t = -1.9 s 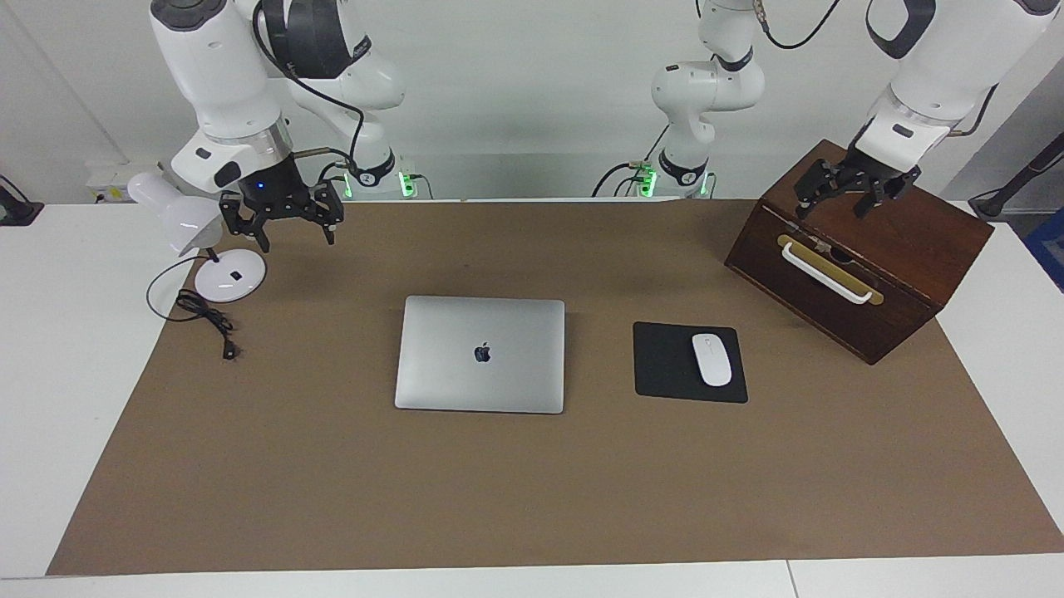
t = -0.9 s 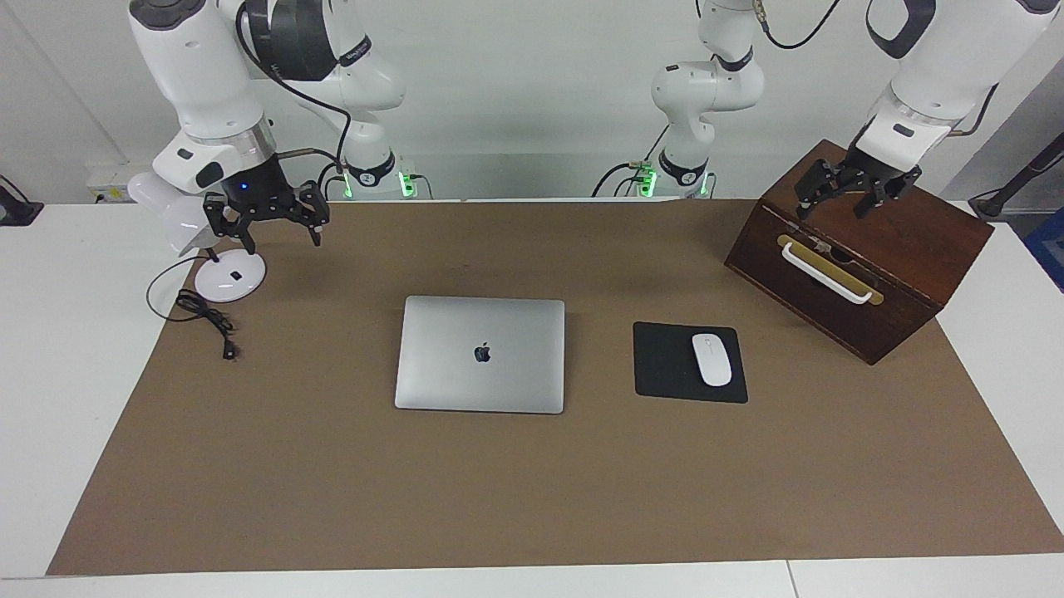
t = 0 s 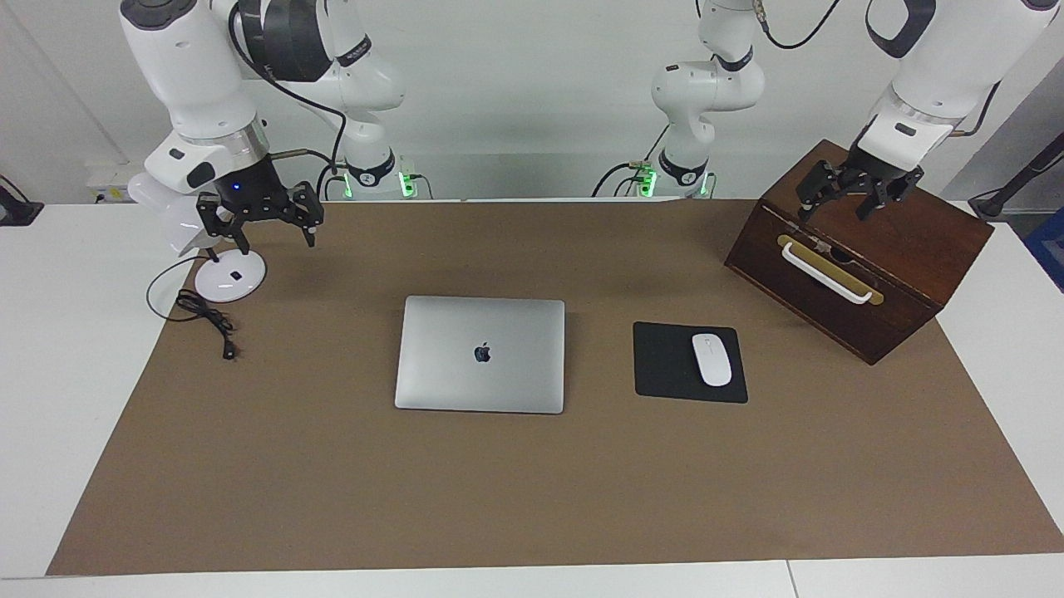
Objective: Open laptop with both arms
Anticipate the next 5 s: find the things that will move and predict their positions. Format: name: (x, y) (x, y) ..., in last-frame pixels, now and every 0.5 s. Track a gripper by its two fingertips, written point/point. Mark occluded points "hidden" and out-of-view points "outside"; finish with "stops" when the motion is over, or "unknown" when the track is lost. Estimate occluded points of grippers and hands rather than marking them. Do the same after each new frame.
robot's left gripper: (806, 216)/(859, 214) (807, 221)/(860, 219) (827, 228)/(840, 227) (841, 246)/(841, 246) (793, 268)/(794, 268) (722, 267)/(723, 267) (658, 257)/(658, 257) (629, 256)/(629, 256) (600, 272)/(601, 272) (584, 281)/(585, 281) (575, 284)/(575, 284)
robot's right gripper: (248, 250)/(309, 243) (248, 250)/(309, 243) (247, 249)/(307, 244) (246, 250)/(307, 244) (254, 282)/(310, 276) (310, 308)/(340, 303) (372, 303)/(403, 294) (426, 294)/(459, 283) (445, 284)/(472, 277) (460, 276)/(487, 268) (466, 276)/(496, 268)

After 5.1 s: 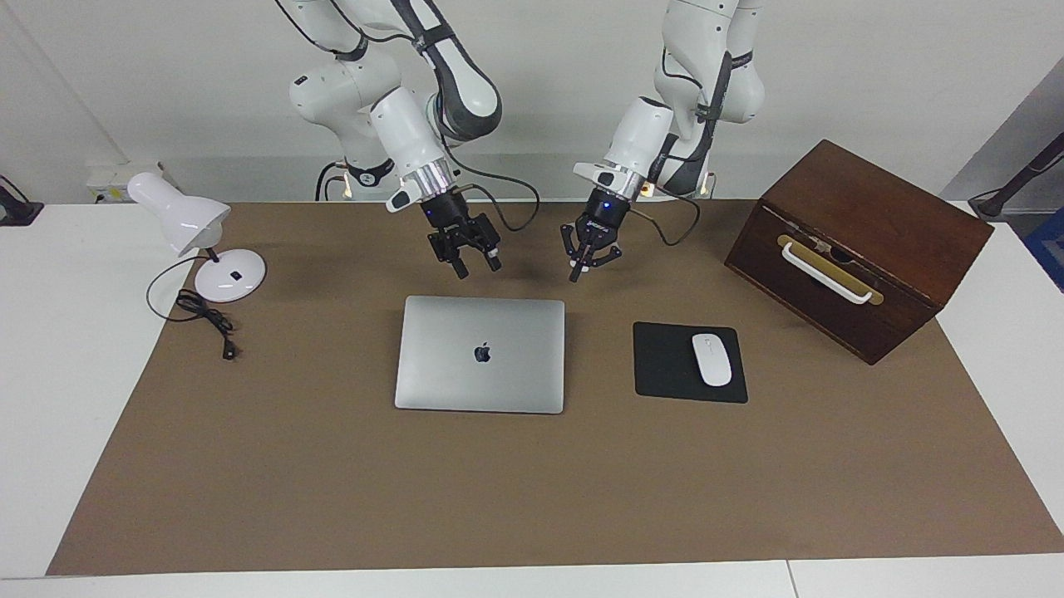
robot's left gripper: (572, 282)/(572, 282) (553, 273)/(553, 273) (547, 279)/(548, 279) (541, 291)/(542, 291) (540, 301)/(540, 301) (542, 311)/(543, 311) (543, 320)/(544, 320) stops
robot's right gripper: (466, 278)/(496, 270) (466, 283)/(496, 278) (466, 287)/(497, 282) (468, 291)/(499, 287) (467, 293)/(497, 289) (463, 296)/(493, 293) (463, 297)/(493, 293) (463, 297)/(494, 293) (466, 299)/(496, 295) (466, 304)/(496, 299) (464, 310)/(496, 304)

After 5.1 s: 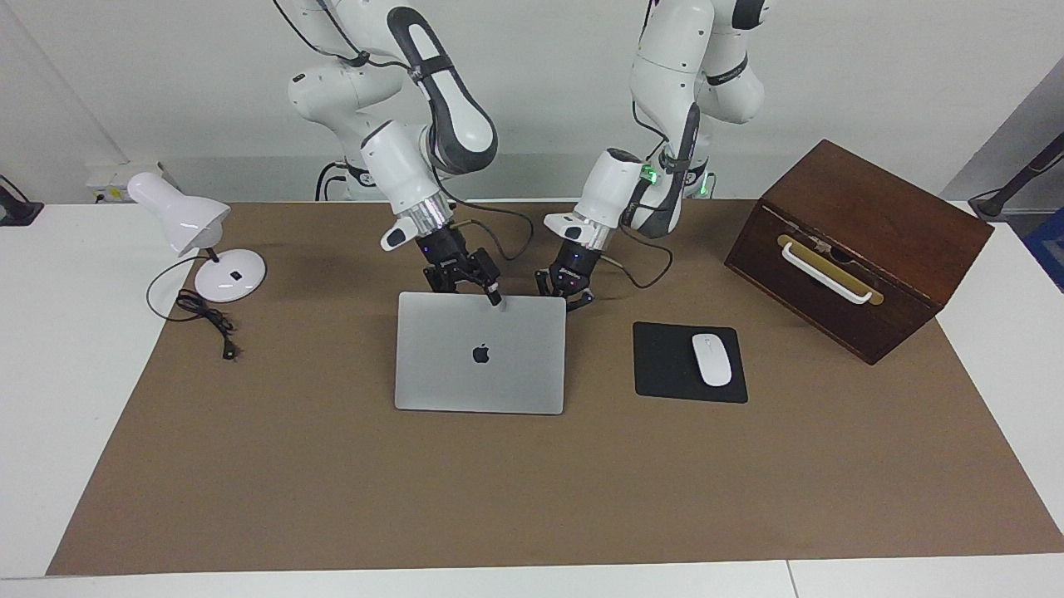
robot's right gripper: (464, 311)/(496, 304) (473, 311)/(506, 302) (480, 318)/(516, 305) (468, 325)/(507, 310) (458, 328)/(500, 312) (447, 332)/(491, 316) (442, 334)/(487, 318) (439, 339)/(485, 323) (427, 342)/(475, 325) (412, 350)/(461, 333) (398, 365)/(449, 350)

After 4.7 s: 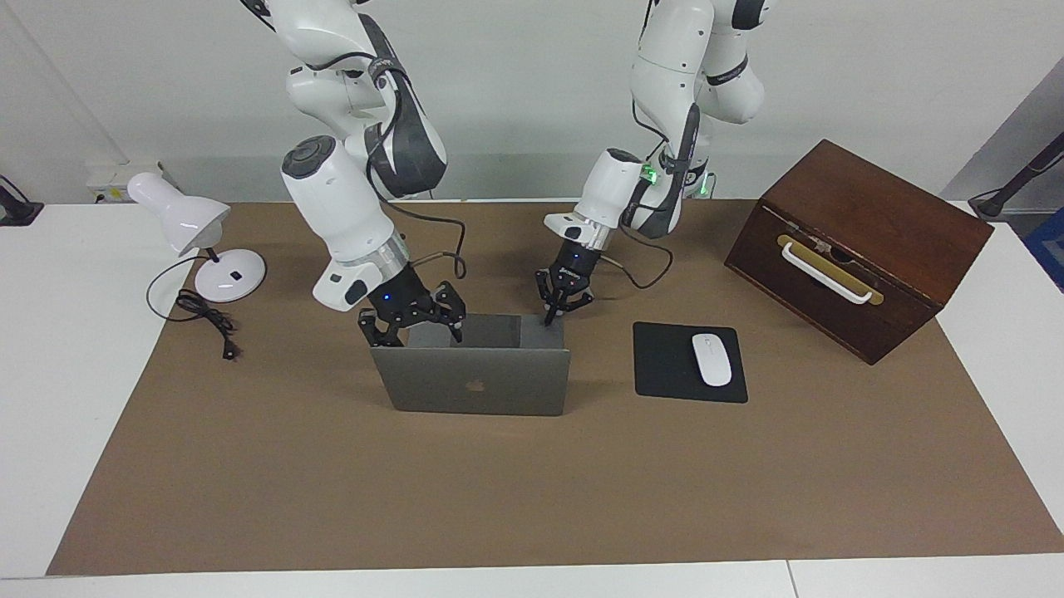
robot's left gripper: (547, 324)/(547, 325) (547, 324)/(547, 325) (547, 324)/(547, 325) (547, 325)/(548, 325) (550, 329)/(550, 329) (553, 332)/(553, 332) (559, 325)/(560, 325) (574, 300)/(575, 300) (619, 267)/(619, 267) (692, 235)/(693, 235) (780, 219)/(784, 220)
robot's right gripper: (405, 356)/(456, 340) (396, 370)/(447, 355) (392, 371)/(444, 356) (386, 357)/(436, 342) (375, 323)/(426, 307) (300, 279)/(355, 265) (212, 303)/(273, 290) (219, 305)/(280, 294) stops

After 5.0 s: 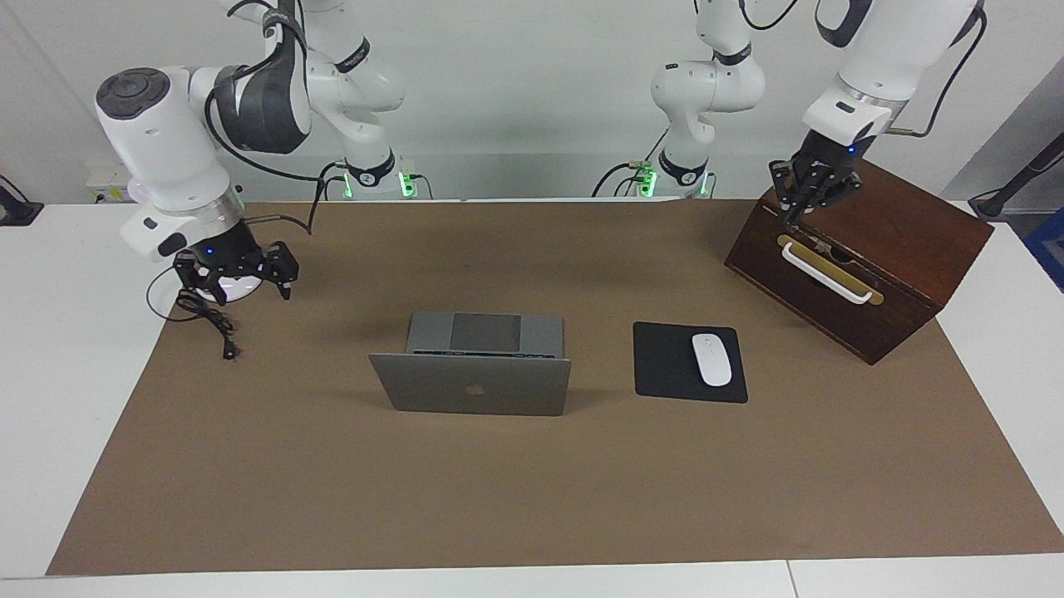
robot's left gripper: (785, 219)/(793, 220) (806, 207)/(859, 210) (825, 210)/(881, 212) (817, 219)/(872, 221) stops
robot's right gripper: (226, 301)/(285, 296) (226, 300)/(285, 295) (227, 300)/(286, 295) (230, 291)/(288, 286) (228, 289)/(287, 283) (228, 289)/(287, 283) (228, 289)/(287, 283) (223, 287)/(284, 281) (215, 282)/(278, 277) stops

